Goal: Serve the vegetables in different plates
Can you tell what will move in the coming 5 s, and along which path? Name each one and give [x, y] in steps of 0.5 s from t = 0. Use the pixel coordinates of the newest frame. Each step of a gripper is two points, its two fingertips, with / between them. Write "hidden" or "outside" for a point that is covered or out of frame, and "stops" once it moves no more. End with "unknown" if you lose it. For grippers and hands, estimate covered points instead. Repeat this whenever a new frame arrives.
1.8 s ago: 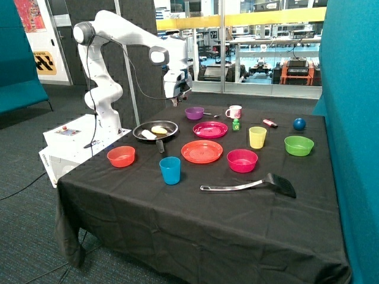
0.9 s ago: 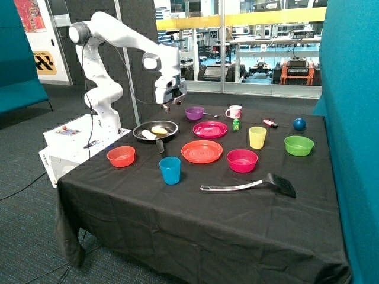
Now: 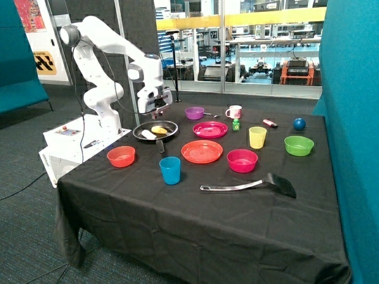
gripper: [156, 119]/[160, 117] [149, 124]/[155, 121] [146, 129]/[152, 125] [144, 132]/[151, 129] [144, 135]/[150, 131] [143, 136]/[150, 132] [142, 136]/[149, 132] [142, 136]/[149, 132] [143, 137]/[150, 133] stops

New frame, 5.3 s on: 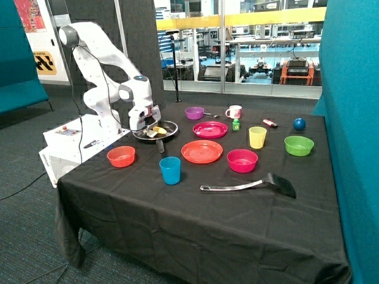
white toy vegetable: [150, 133] [158, 128] [165, 124] [173, 120] [180, 129] [188, 139] [195, 148] [195, 149] stops
gripper: [146, 135]/[151, 132] [148, 129]/[153, 126] [157, 123]/[161, 120] [169, 123]/[173, 120] [183, 129]/[187, 126] [189, 141]/[193, 137] [190, 150]/[194, 146] [189, 152]/[193, 148] [188, 152]/[192, 148] [188, 151]/[193, 145] [186, 147]/[192, 139]

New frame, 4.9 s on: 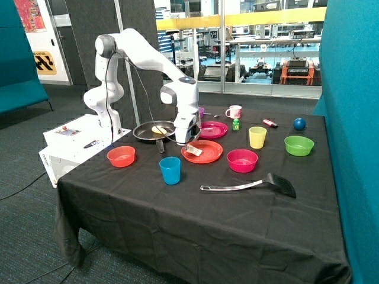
gripper: [187, 149]/[193, 141] [178, 138]/[184, 131] [167, 129]/[172, 123] [161, 124]/[166, 120] [154, 125]/[160, 121] [154, 128]/[160, 124] [155, 131]/[162, 127] [155, 132]/[162, 128] [155, 133]/[161, 129] stops

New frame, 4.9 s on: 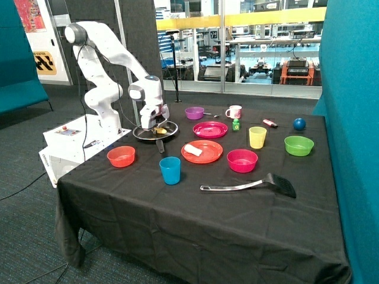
yellow toy vegetable: [159, 130] [160, 126] [165, 119] [179, 113] [191, 116] [203, 121] [207, 128] stops
gripper: [156, 133]/[160, 131] [157, 130]/[160, 128] [162, 121]/[165, 119] [177, 115]/[179, 113] [193, 117]/[194, 114] [202, 124]/[203, 121] [206, 131]/[207, 128] [207, 133]/[208, 130] [206, 135]/[207, 129] [205, 132]/[206, 126] [199, 126]/[201, 119]

